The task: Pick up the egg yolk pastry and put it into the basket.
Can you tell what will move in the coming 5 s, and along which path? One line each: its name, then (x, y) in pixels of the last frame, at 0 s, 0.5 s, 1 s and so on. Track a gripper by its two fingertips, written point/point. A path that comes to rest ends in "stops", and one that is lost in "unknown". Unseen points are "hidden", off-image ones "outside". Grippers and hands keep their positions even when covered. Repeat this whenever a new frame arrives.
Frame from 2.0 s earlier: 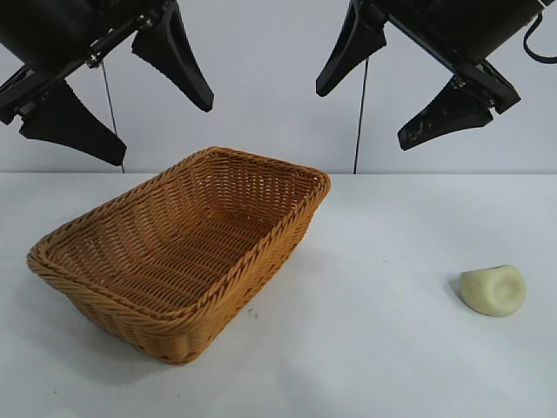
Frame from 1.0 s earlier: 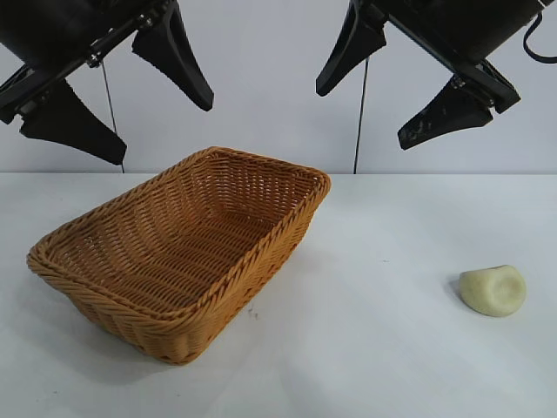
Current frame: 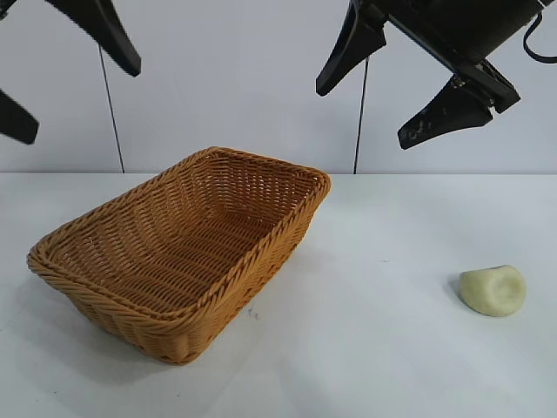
brown wicker basket: (180, 250) (180, 250) (180, 250) (180, 250) (180, 250) (180, 250) (186, 248) (214, 195) (222, 209) (247, 222) (249, 250)
left gripper: (32, 138)/(136, 73) (1, 185)/(89, 133) (0, 226)/(87, 170) (27, 316)/(118, 238) (61, 350)/(133, 278) (77, 344)/(124, 295) (94, 327)/(102, 307) (81, 233)/(103, 228) (77, 211)/(106, 216) (107, 207)/(133, 218) (103, 223)/(140, 229)

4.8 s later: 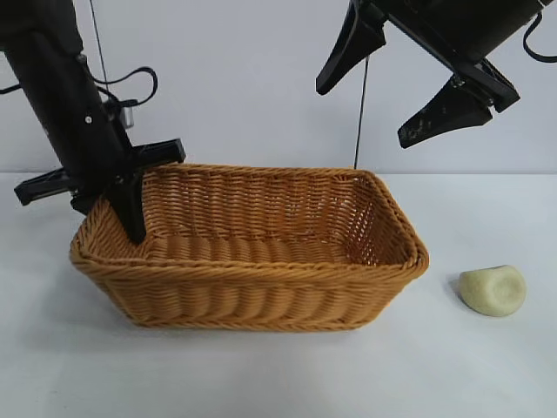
brown wicker basket: (249, 246) (250, 254) (250, 261) stops
left gripper: (114, 232)/(138, 242) (91, 214)/(141, 216) (68, 196)/(144, 189) (35, 182)/(111, 171) (0, 179)/(37, 169) outside outside outside outside outside outside
right gripper: (320, 92)/(403, 145) (320, 93)/(403, 145) (320, 93)/(403, 145) (320, 93)/(403, 145) (320, 93)/(403, 145) (320, 93)/(403, 145) (320, 93)/(403, 145) (320, 93)/(403, 145) (323, 97)/(406, 148) (356, 116)/(444, 151) (438, 135)/(530, 149)

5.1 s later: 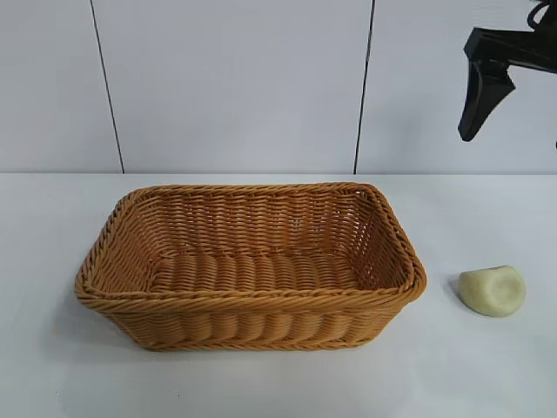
pale yellow egg yolk pastry: (493, 290) (493, 290) (493, 290) (499, 282) (500, 187) (410, 144) (302, 172) (264, 249) (262, 265) stops
right gripper: (465, 139)/(555, 148) (465, 201)/(541, 207) (465, 262)/(526, 265) (480, 279)/(520, 273) (484, 187)/(520, 177) (394, 145)/(430, 131) (285, 173)/(321, 159) (249, 248)/(280, 239) (235, 191)/(309, 184) (328, 148)/(412, 145) (432, 134)/(515, 134)

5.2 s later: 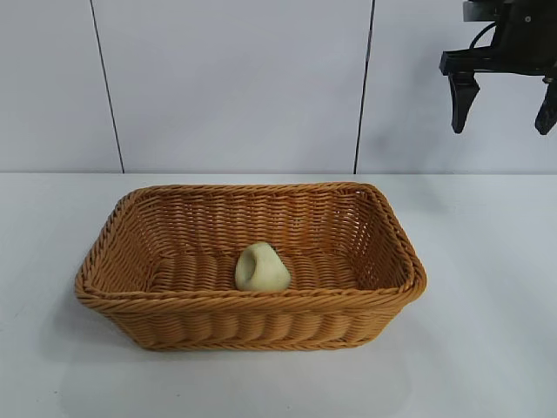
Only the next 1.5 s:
right gripper: (458, 132)/(542, 133) (508, 192)/(555, 193) outside outside

